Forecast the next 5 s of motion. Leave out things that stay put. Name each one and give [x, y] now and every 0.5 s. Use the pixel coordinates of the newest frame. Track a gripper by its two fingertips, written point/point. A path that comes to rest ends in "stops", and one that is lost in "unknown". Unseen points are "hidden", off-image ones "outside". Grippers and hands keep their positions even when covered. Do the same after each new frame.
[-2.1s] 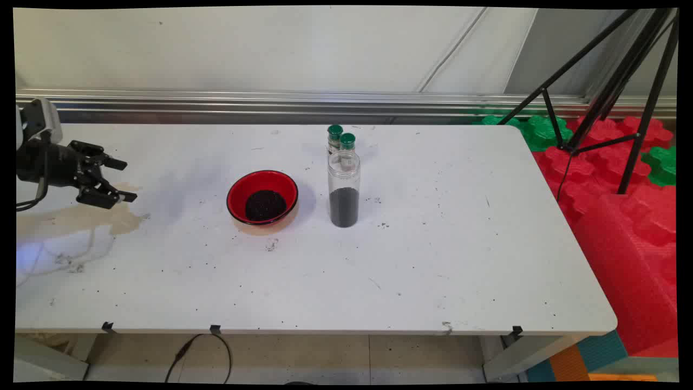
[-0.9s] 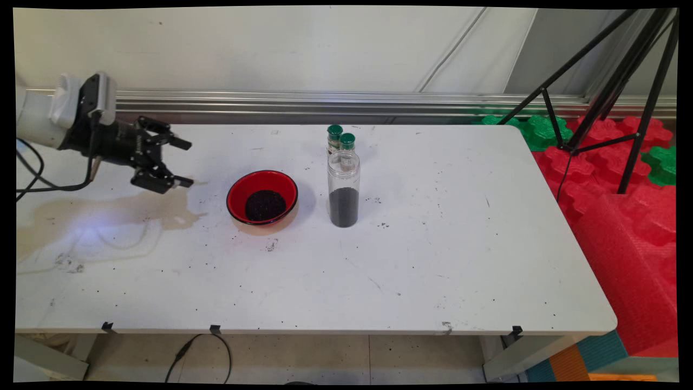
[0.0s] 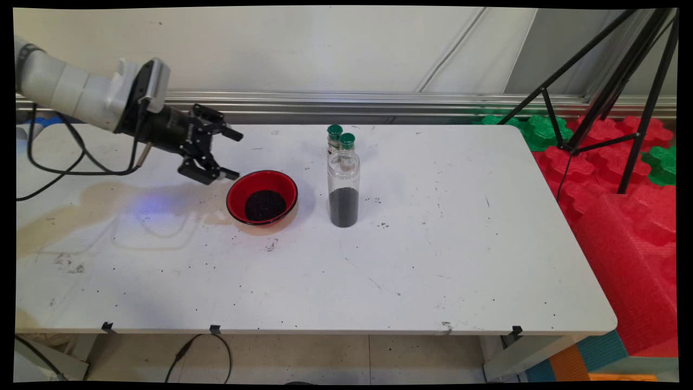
clear jar of dark grains: [343, 188] [343, 188] [343, 188] [343, 188] [343, 188] [343, 188] [343, 188] [343, 188] [344, 187] [343, 183] [337, 166]
black two-finger gripper: [241, 138]/[238, 177] [272, 142]/[266, 180] [293, 148]/[287, 186] [314, 155]/[309, 192] [334, 162]/[329, 197] [344, 165]/[340, 198] [353, 168]/[350, 199] [356, 170]/[355, 196] [354, 167]/[355, 193] [352, 161]/[354, 188] [345, 145]/[348, 170]

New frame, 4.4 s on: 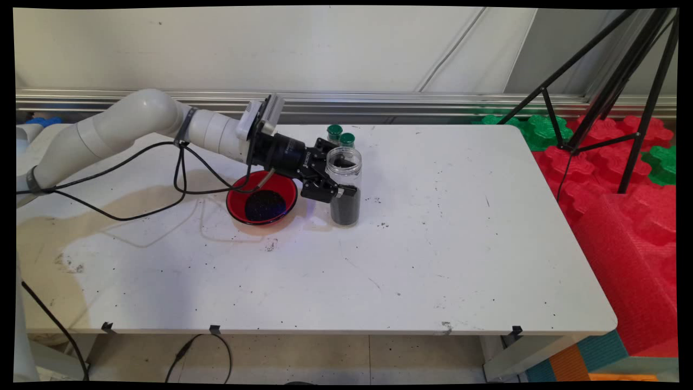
clear jar of dark grains: [344, 186] [339, 169] [333, 152] [325, 134] [306, 113] [286, 101] [267, 104] [251, 109] [248, 116] [249, 122] [251, 127]
black two-finger gripper: [353, 165]/[355, 192] [346, 148]/[349, 174] [340, 131]/[344, 156] [331, 114]/[336, 137] [314, 93]/[319, 115] [294, 82]/[299, 104] [274, 85]/[280, 107] [259, 90]/[264, 113] [256, 98]/[261, 122] [258, 107]/[261, 130] [261, 112]/[263, 138]

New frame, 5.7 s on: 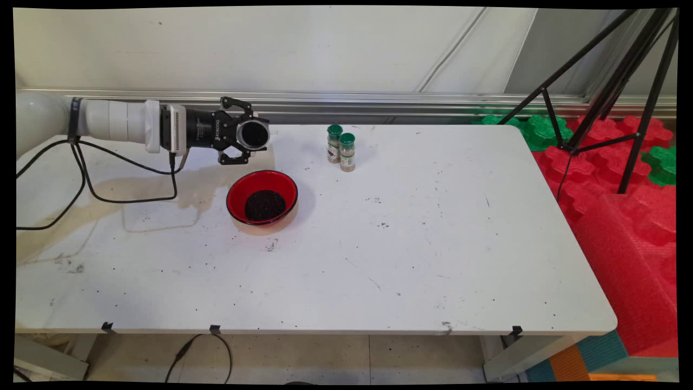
clear jar of dark grains: [253, 132] [255, 132] [257, 130] [259, 128] [261, 126] stops
black two-finger gripper: [266, 120]/[265, 147] [269, 123]/[266, 147] [271, 126]/[266, 145] [273, 127]/[267, 141] [276, 127]/[268, 137] [278, 127]/[269, 134] [279, 127]/[270, 131] [279, 127]/[270, 130] stops

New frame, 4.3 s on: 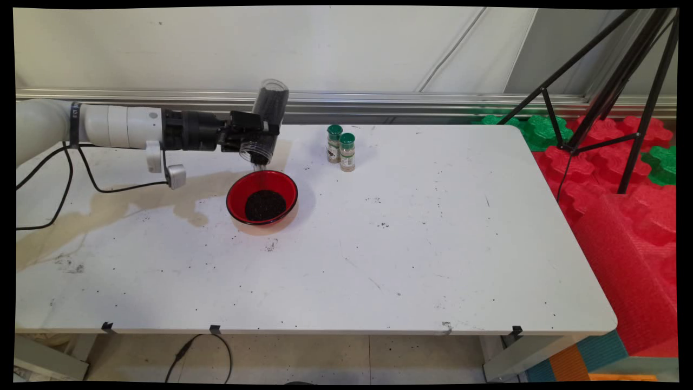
black two-finger gripper: [278, 130]/[270, 129] [278, 132]/[270, 129] [278, 134]/[270, 130] [277, 134]/[270, 130] [276, 136]/[269, 131] [276, 138]/[269, 132] [275, 139]/[268, 133] [275, 136]/[267, 135] [274, 132]/[266, 138] stops

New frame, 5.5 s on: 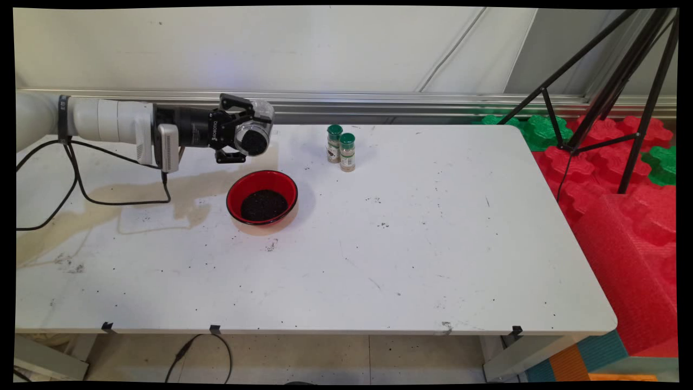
clear jar of dark grains: [256, 128] [254, 128] [252, 127] [250, 125] [250, 122] [256, 119] [263, 116] [276, 117] [300, 123] [321, 133] [340, 146]
black two-finger gripper: [270, 120]/[265, 143] [266, 118]/[265, 143] [261, 113]/[263, 140] [258, 109]/[262, 136] [256, 106]/[262, 131] [263, 102]/[269, 125] [270, 98]/[276, 119] [284, 97]/[290, 118] [309, 103]/[315, 124] [331, 113]/[336, 135] [350, 126]/[356, 148]

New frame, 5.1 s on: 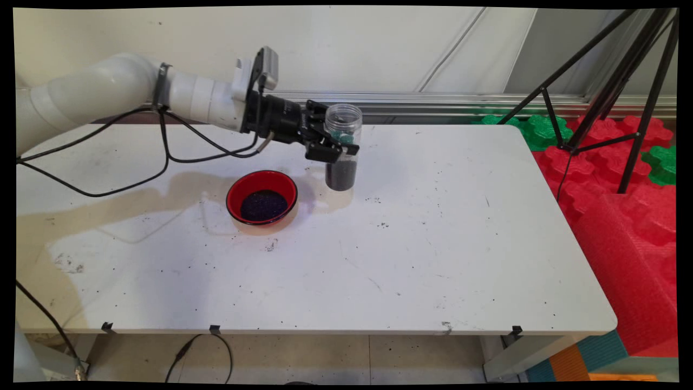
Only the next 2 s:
clear jar of dark grains: [342, 147] [349, 156] [353, 164] [354, 170] [352, 172]
black two-finger gripper: [353, 128]/[358, 149] [361, 138]/[365, 160] [365, 145]/[369, 167] [366, 151]/[370, 173] [364, 154]/[368, 177]

